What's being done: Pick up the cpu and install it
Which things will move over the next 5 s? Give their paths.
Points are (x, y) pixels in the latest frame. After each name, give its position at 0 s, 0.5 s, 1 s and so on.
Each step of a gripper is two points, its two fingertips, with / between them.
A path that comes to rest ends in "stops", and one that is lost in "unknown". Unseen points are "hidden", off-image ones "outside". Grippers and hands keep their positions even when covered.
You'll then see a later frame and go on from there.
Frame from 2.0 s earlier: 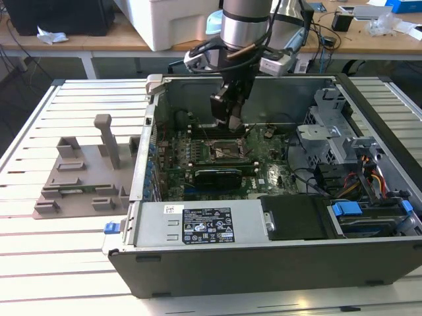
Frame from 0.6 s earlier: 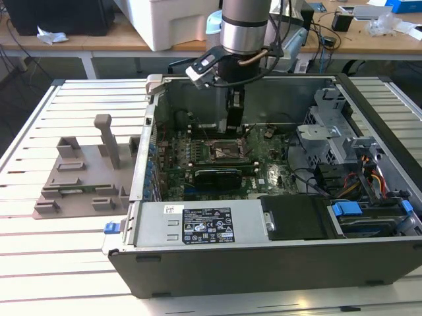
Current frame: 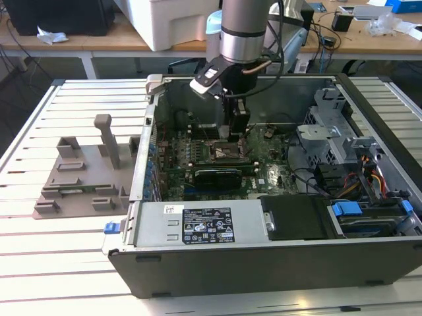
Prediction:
square silver CPU: (228, 133) (227, 137) (227, 141) (225, 144) (225, 146) stops
gripper: (232, 141)/(228, 129) (231, 144)/(228, 132) (230, 149)/(227, 137) (228, 154)/(226, 141) (228, 155)/(225, 142) stops

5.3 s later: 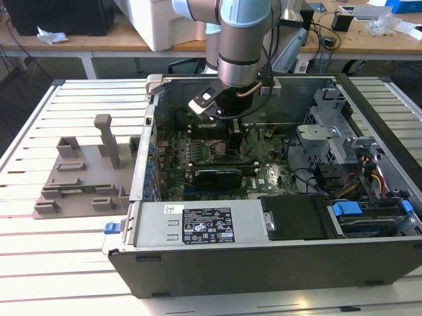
gripper: (229, 157)/(226, 142) (229, 150)/(226, 138) (224, 147)/(223, 145) (222, 148)/(222, 147) (224, 149)/(224, 149) (227, 150)/(227, 150) (229, 144)/(229, 144) (230, 139)/(230, 139) (231, 132)/(231, 132) (231, 128)/(231, 127) (232, 124)/(231, 124)

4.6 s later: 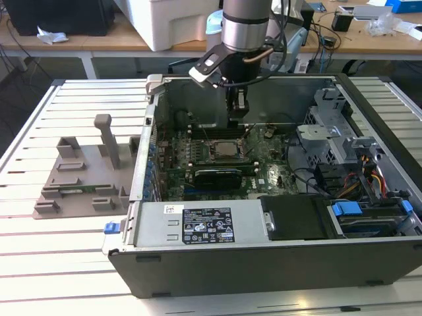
gripper: (231, 127)/(231, 127) (232, 122)/(232, 122) (232, 116)/(232, 116) (233, 109)/(233, 109) (233, 108)/(233, 108) (233, 108)/(233, 108) (236, 108)/(236, 108) (241, 108)/(241, 108) (248, 108)/(248, 108) (259, 108)/(259, 108) (268, 107)/(268, 107)

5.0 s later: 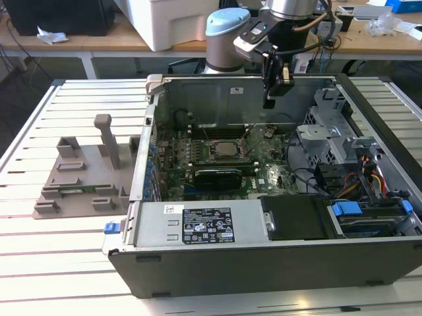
gripper: (268, 107)/(268, 107) (274, 107)/(274, 107) (280, 107)/(280, 107) (284, 107)/(284, 107) (288, 107)/(288, 107) (286, 113)/(286, 113) (285, 116)/(285, 115) (284, 118)/(284, 118) (284, 120)/(283, 120) (282, 124)/(282, 124) (278, 129)/(278, 128)

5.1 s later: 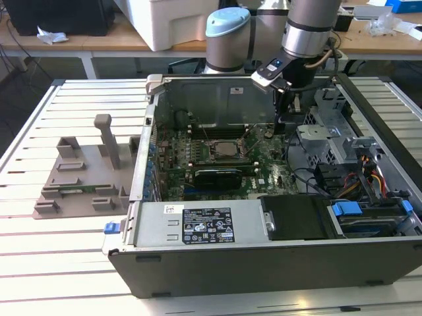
metal CPU socket retention plate: (249, 141) (247, 141) (246, 140) (245, 140) (243, 140) (238, 141) (232, 143) (228, 145) (226, 149) stops
gripper: (277, 130)/(277, 129) (272, 133)/(272, 133) (265, 134)/(265, 134) (260, 134)/(260, 134) (258, 134)/(258, 134) (253, 134)/(253, 134) (249, 134)/(249, 134) (247, 134)/(247, 134) (245, 134)/(245, 134) stops

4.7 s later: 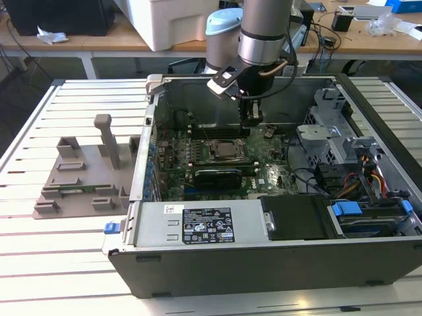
gripper: (243, 135)/(243, 134) (241, 135)/(241, 134) (239, 135)/(239, 135) (237, 135)/(237, 135) (234, 135)/(234, 135) (231, 135)/(231, 135) (228, 135)/(228, 135) (225, 135)/(225, 135) (221, 136)/(221, 135) (218, 145)/(218, 145) (216, 147)/(216, 147)

